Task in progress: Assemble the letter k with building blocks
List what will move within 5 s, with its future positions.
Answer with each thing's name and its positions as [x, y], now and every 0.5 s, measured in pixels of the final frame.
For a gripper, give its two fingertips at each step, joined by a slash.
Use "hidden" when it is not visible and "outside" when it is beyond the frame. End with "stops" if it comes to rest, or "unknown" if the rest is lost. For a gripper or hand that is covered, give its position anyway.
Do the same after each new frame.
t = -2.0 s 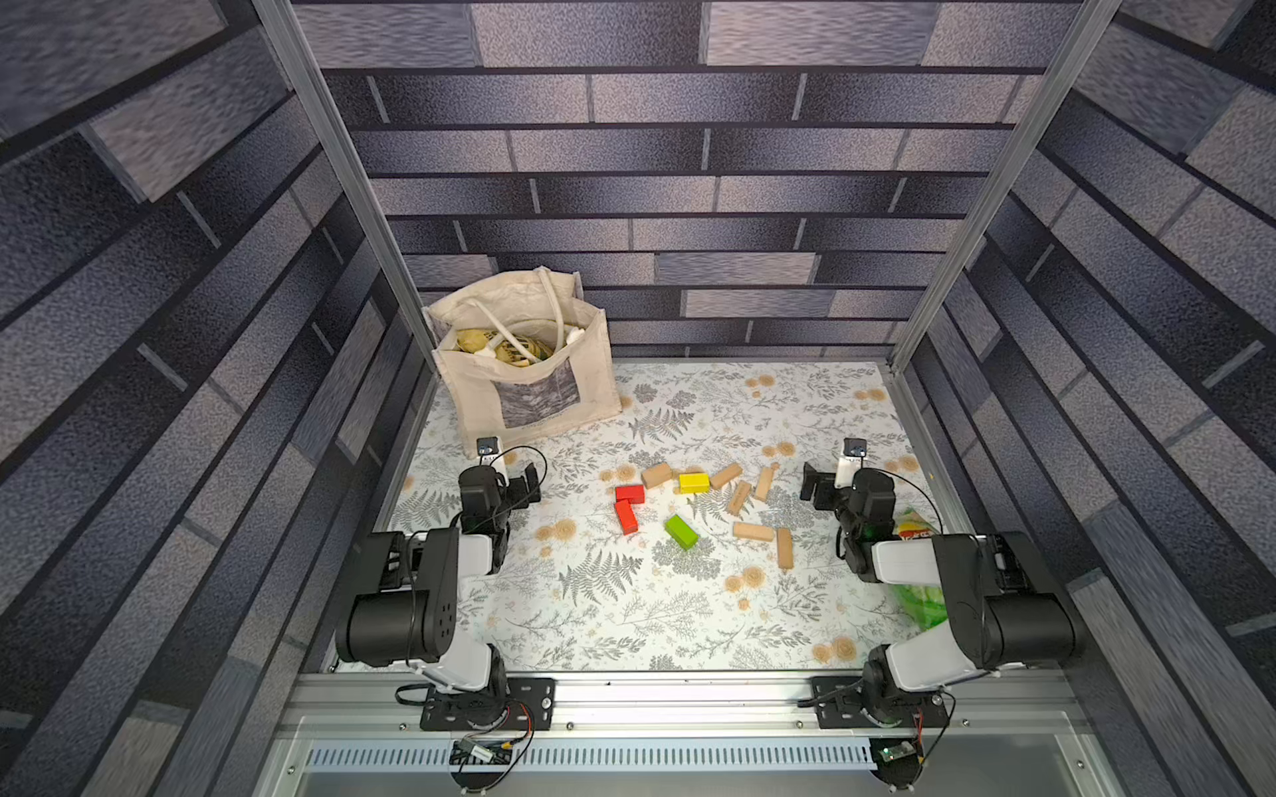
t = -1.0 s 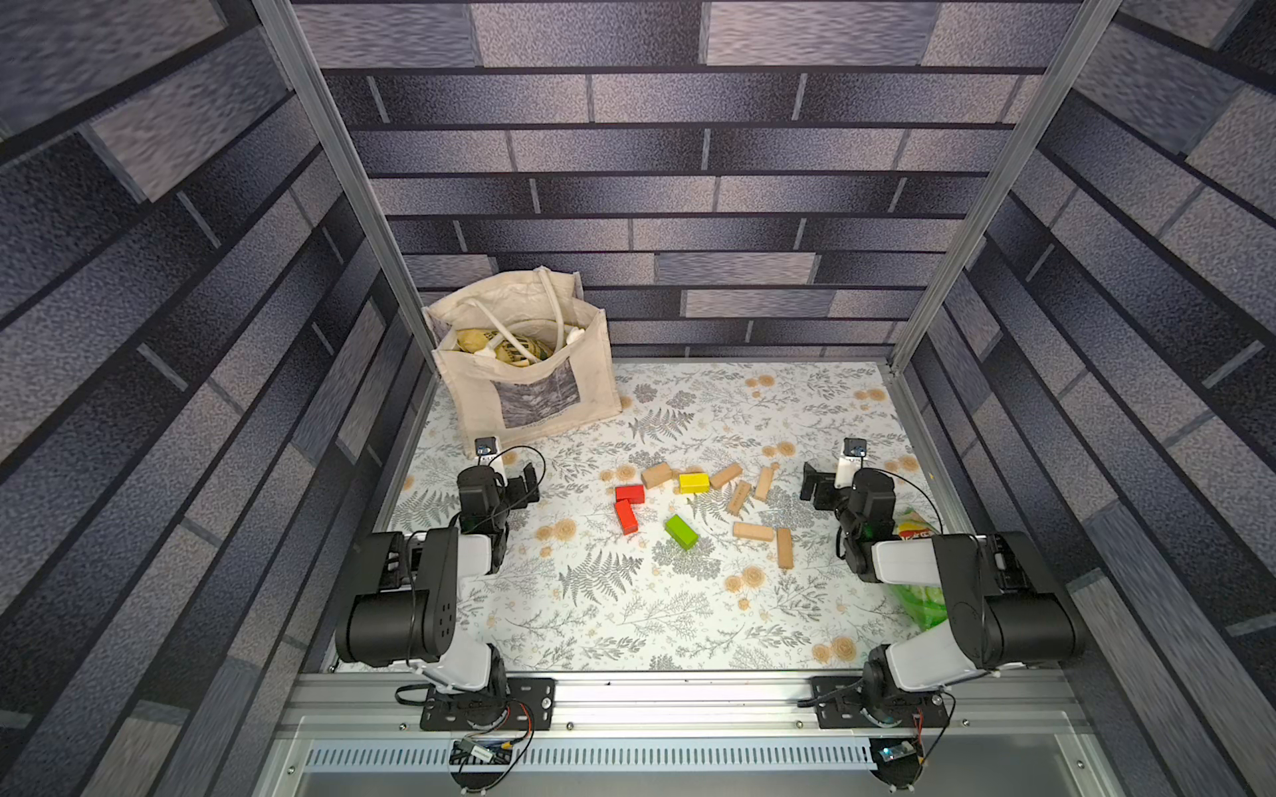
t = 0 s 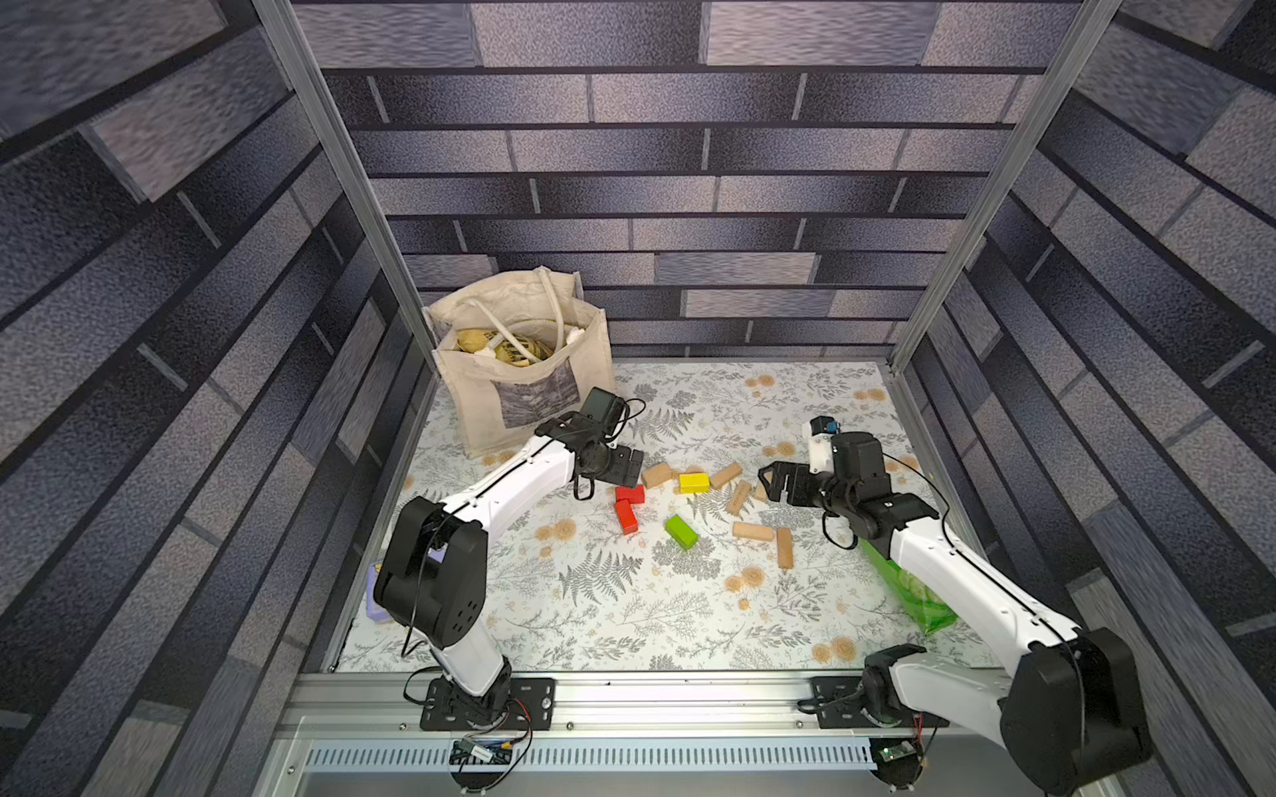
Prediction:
red block: [630, 492] [630, 492] [630, 492] hidden hidden hidden [622, 496] [601, 485] [583, 486] [578, 495] [579, 500]
robot's left gripper: [589, 461]/[634, 471] [604, 478]/[639, 495] [616, 474]/[647, 492] [618, 484]/[647, 502] [618, 483]/[645, 500] [621, 487]/[642, 501] [620, 490]/[631, 497] [594, 465]/[608, 469] [573, 481]/[587, 480] [571, 493]/[586, 492] [574, 497]/[588, 497]
robot's right gripper: [758, 473]/[800, 477] [700, 493]/[735, 499] [678, 503]/[714, 510] [685, 498]/[724, 505] [689, 499]/[728, 505] [694, 498]/[734, 506] [687, 495]/[726, 501] [680, 490]/[719, 495] stops

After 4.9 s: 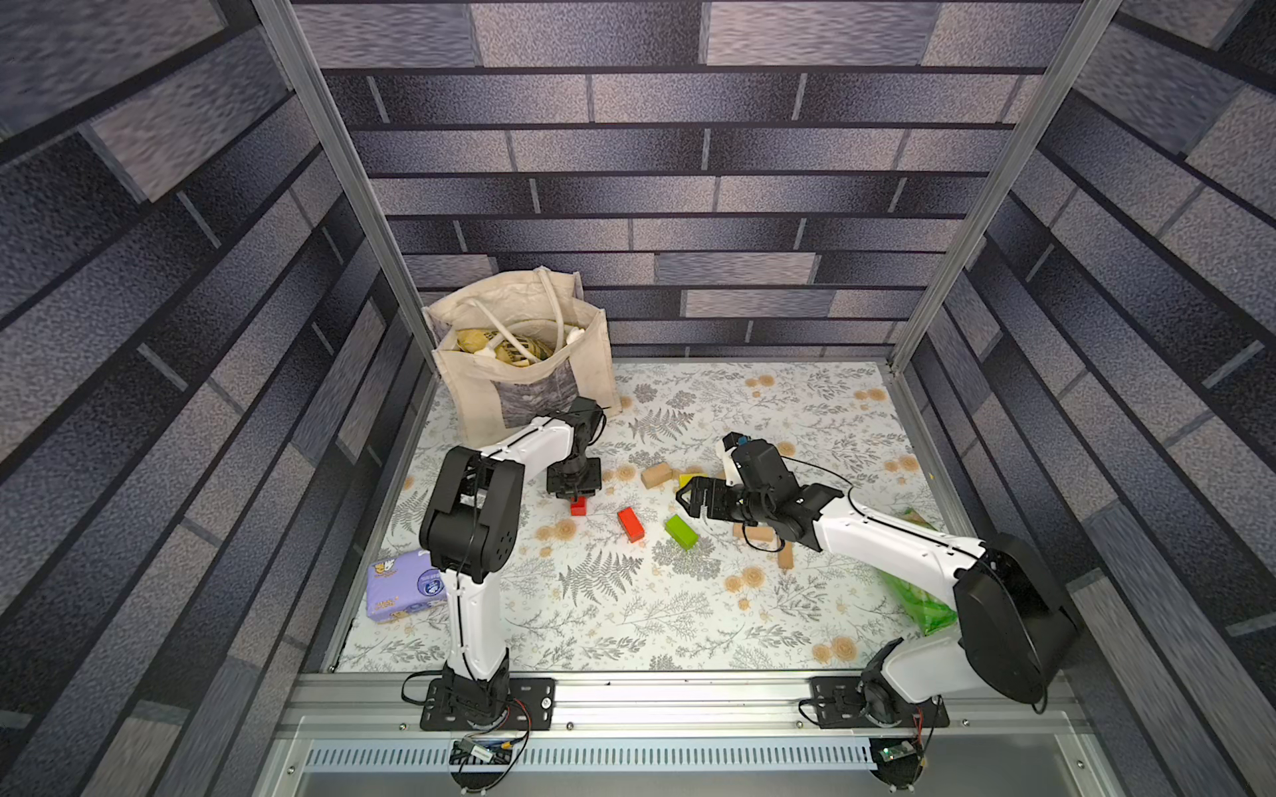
robot's left gripper: [573, 498]/[587, 497] [576, 496]/[590, 496] [575, 497]/[592, 497] [574, 497]/[594, 497] [575, 498]/[596, 499] [569, 491]/[595, 493] [584, 481]/[613, 484] [612, 460]/[644, 469] [634, 461]/[662, 476] [642, 458]/[668, 473] [647, 462]/[672, 477]
robot's right gripper: [676, 497]/[715, 502] [676, 498]/[715, 503] [675, 498]/[715, 503] [675, 498]/[715, 503] [675, 498]/[715, 503] [676, 495]/[715, 500] [677, 493]/[716, 498] [684, 495]/[726, 497] [718, 485]/[757, 492] [720, 491]/[759, 501] [724, 490]/[762, 503]

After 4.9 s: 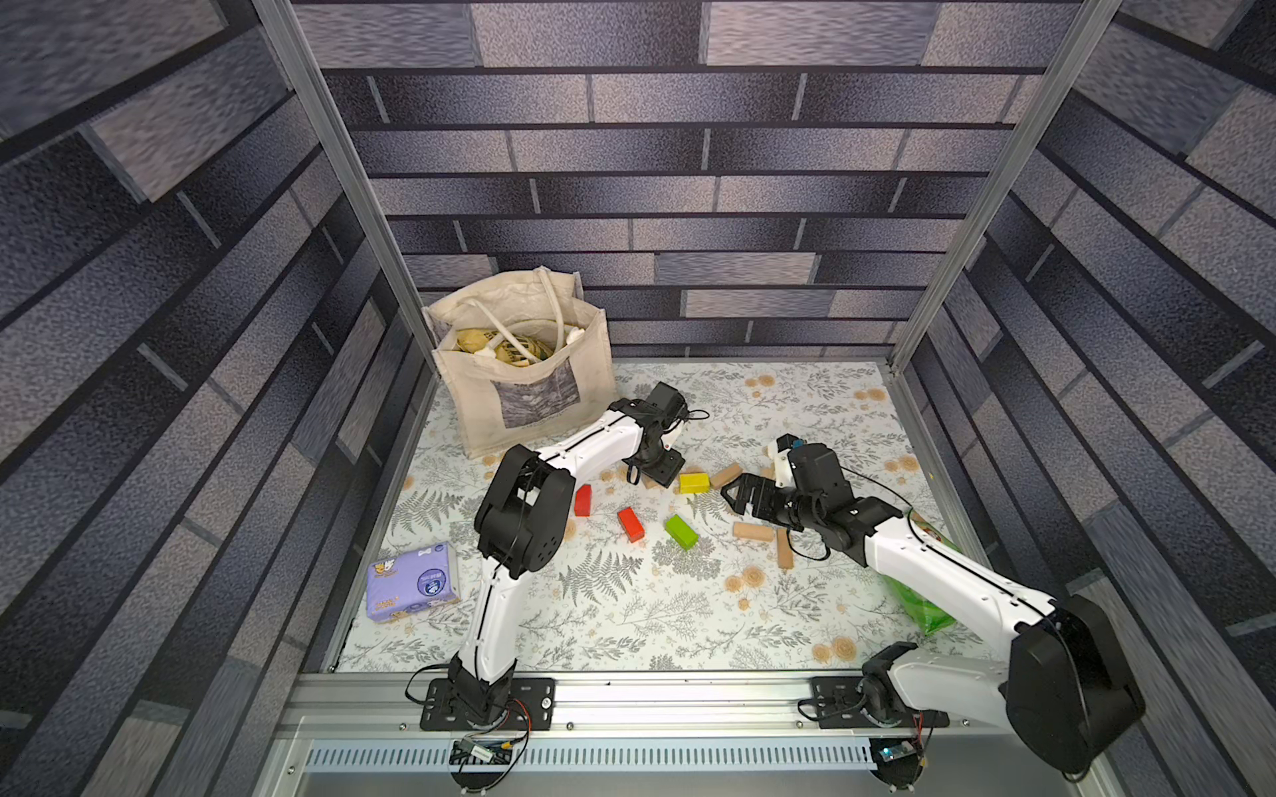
plain wooden block: [656, 474] [656, 474] [655, 474] [654, 474] [650, 472] hidden hidden hidden hidden hidden [574, 534]
robot's left gripper: [646, 463]/[671, 478] [647, 462]/[671, 476] [646, 465]/[668, 478] [647, 471]/[663, 481] [645, 470]/[657, 476] [620, 463]/[635, 467] [599, 489]/[615, 492] [583, 515]/[599, 516] [568, 533]/[585, 533] stops
robot's right gripper: [723, 490]/[761, 502] [725, 492]/[763, 505] [726, 492]/[764, 505] [725, 492]/[763, 505] [725, 492]/[763, 504] [716, 488]/[751, 500] [703, 477]/[736, 490] [689, 479]/[721, 493] [676, 500]/[709, 512] [664, 512]/[696, 525] [657, 517]/[689, 530]

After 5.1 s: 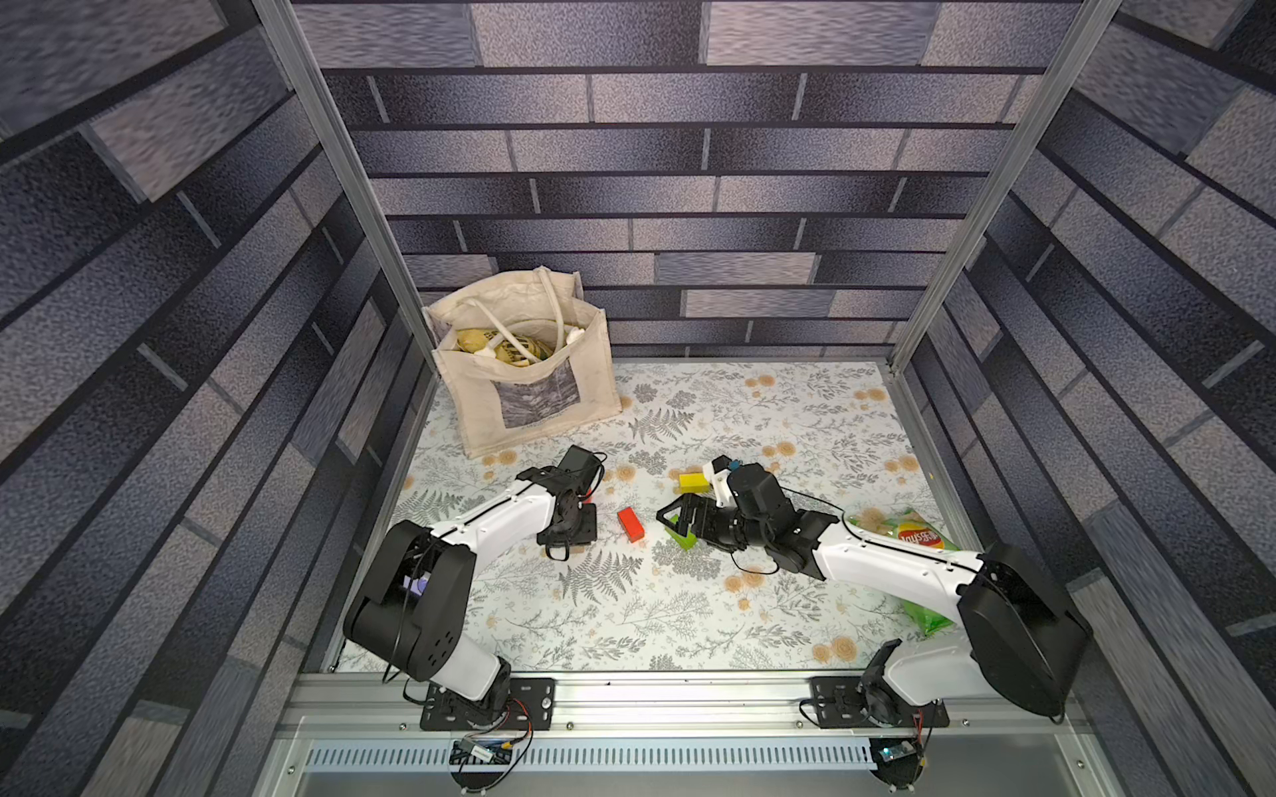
robot's left gripper: [568, 539]/[584, 538] [569, 538]/[585, 537] [571, 535]/[588, 534] [571, 536]/[588, 535] [573, 533]/[589, 532] [570, 530]/[591, 530] [568, 527]/[594, 527] [569, 523]/[596, 523] [577, 504]/[606, 506] [627, 480]/[655, 489] [670, 471]/[696, 486]
robot's right gripper: [657, 517]/[689, 530] [656, 516]/[689, 529] [656, 515]/[688, 528] [656, 516]/[689, 529] [657, 516]/[689, 529] [657, 517]/[690, 529] [657, 517]/[690, 529] [657, 519]/[691, 531] [662, 516]/[696, 526] [706, 497]/[739, 512] [738, 506]/[770, 529]

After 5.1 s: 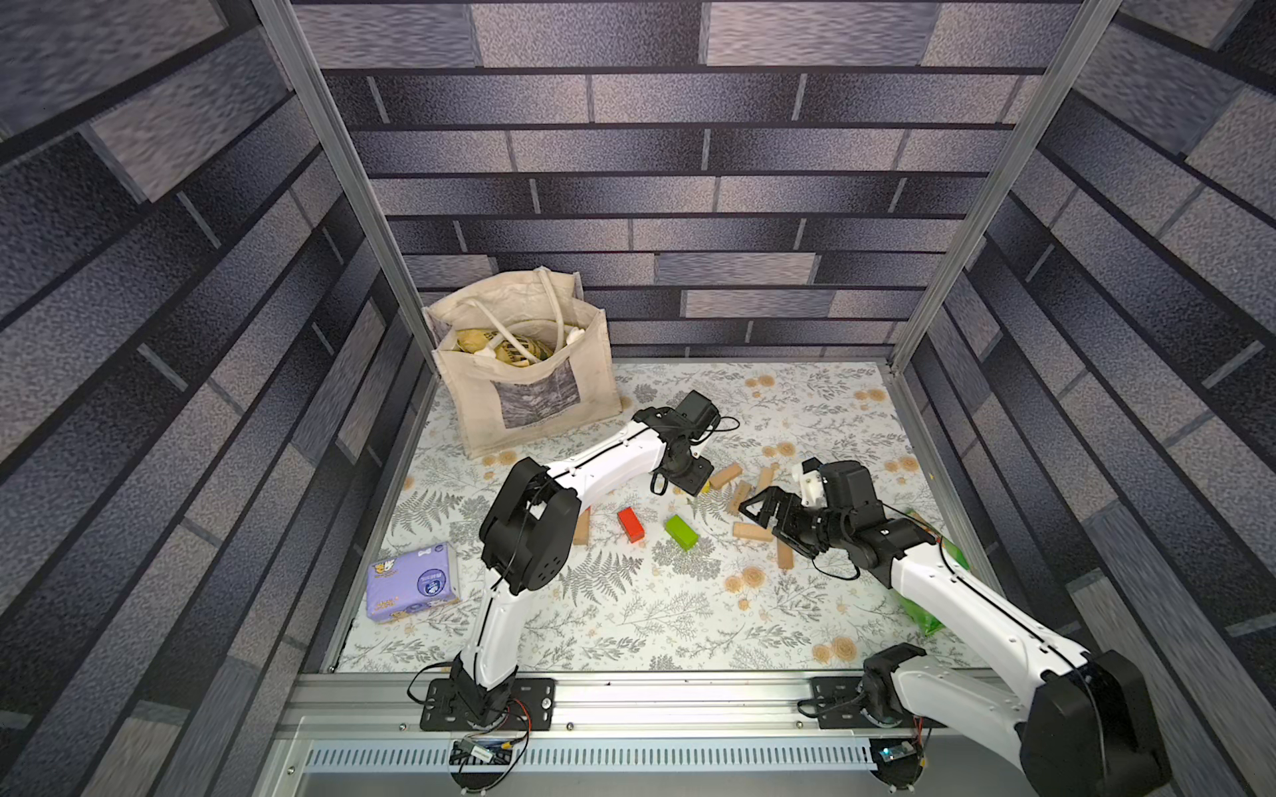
red block: [630, 524] [630, 524] [630, 524] [630, 524] [630, 524] [630, 524] [629, 527] [624, 532] hidden [584, 570] [583, 575]
robot's left gripper: [674, 468]/[699, 484] [658, 472]/[687, 482] [619, 503]/[653, 501] [613, 524]/[644, 515] [617, 523]/[645, 513] [617, 527]/[641, 517] [620, 528]/[637, 521] [615, 528]/[631, 524] [596, 541]/[613, 539] [578, 562]/[596, 561] [576, 578]/[593, 576]
robot's right gripper: [741, 507]/[773, 530] [745, 513]/[775, 536] [740, 518]/[767, 541] [726, 525]/[752, 548] [707, 532]/[734, 553] [705, 527]/[731, 547] [703, 526]/[730, 547] [686, 526]/[715, 543] [669, 539]/[703, 554] [659, 546]/[696, 559] [656, 551]/[693, 563]

